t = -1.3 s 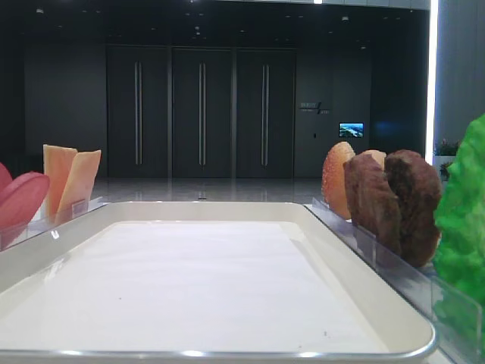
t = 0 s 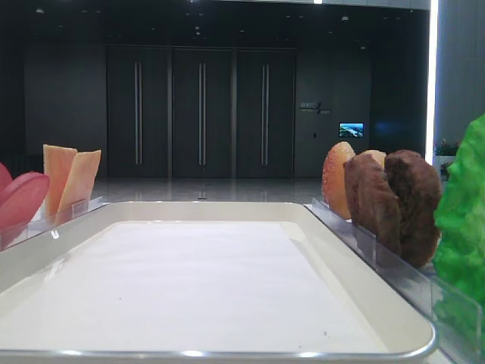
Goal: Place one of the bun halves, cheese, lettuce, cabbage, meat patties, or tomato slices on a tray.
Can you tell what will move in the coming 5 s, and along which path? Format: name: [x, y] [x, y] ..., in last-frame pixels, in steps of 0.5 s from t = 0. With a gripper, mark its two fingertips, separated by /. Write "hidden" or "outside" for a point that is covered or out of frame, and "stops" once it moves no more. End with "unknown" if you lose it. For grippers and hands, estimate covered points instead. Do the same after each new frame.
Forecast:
toasted bun half: hidden hidden hidden hidden hidden hidden [71, 86] [173, 130] [203, 190] [201, 219] [188, 229]
robot's left gripper: outside outside outside outside outside outside [61, 89]/[78, 85] [170, 132]/[183, 122] [207, 200]/[219, 191] [204, 223]/[216, 215] [181, 240]/[217, 216]

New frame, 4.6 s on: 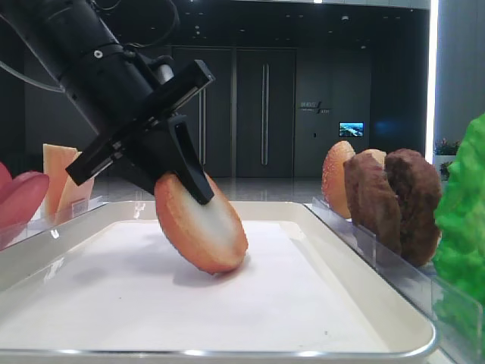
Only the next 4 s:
toasted bun half: [201, 222] [185, 231] [177, 250] [172, 261] stops
robot's left gripper: [204, 225]/[216, 217] [164, 241]/[204, 215] [99, 127]/[141, 111] outside/[15, 109] outside outside outside outside outside

